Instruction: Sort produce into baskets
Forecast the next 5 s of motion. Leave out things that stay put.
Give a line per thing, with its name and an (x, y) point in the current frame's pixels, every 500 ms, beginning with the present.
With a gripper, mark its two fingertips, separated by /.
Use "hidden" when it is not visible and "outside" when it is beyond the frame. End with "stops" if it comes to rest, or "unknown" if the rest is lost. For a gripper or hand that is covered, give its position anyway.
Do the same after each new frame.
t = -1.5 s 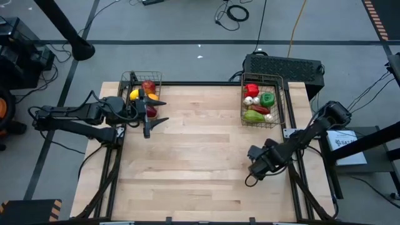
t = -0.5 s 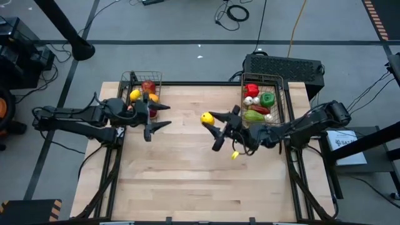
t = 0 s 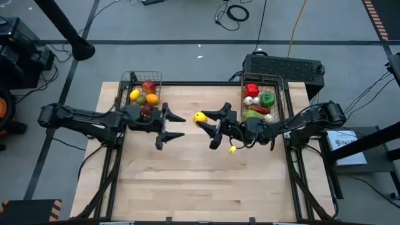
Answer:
round yellow fruit: (200, 119) (200, 119) (199, 120) (199, 120) (199, 120) (199, 120) (199, 121) (198, 124) (172, 92) (146, 81) hidden
robot's left gripper: (184, 121)/(183, 134) (193, 114)/(192, 131) (199, 115)/(196, 133) (202, 117)/(200, 133) (202, 118)/(200, 130) (202, 118)/(200, 129) (202, 119)/(200, 130) (201, 121)/(199, 133) (174, 92)/(179, 101) (143, 81)/(152, 86) (142, 89)/(150, 94)
robot's right gripper: (198, 120)/(201, 112) (198, 121)/(201, 112) (197, 121)/(200, 113) (197, 122)/(200, 113) (197, 122)/(200, 113) (197, 122)/(200, 113) (197, 122)/(201, 113) (203, 121)/(212, 105) (217, 128)/(225, 111) stops

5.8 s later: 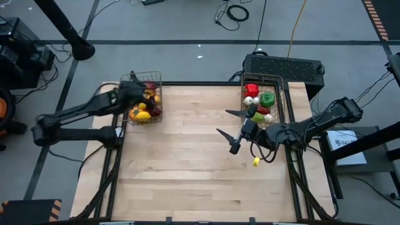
robot's left gripper: (141, 86)/(154, 95) (153, 106)/(156, 119) (160, 134)/(160, 134) (161, 137)/(161, 138) (158, 137)/(158, 137) (156, 134)/(155, 134) stops
robot's right gripper: (217, 128)/(225, 111) (217, 134)/(222, 120) (224, 135)/(224, 135) (233, 132)/(233, 132) (237, 136)/(237, 136) (240, 136)/(240, 136) (245, 135)/(245, 135) (249, 133)/(249, 133) (254, 131)/(254, 131) (252, 127)/(252, 127) (250, 126)/(250, 126)

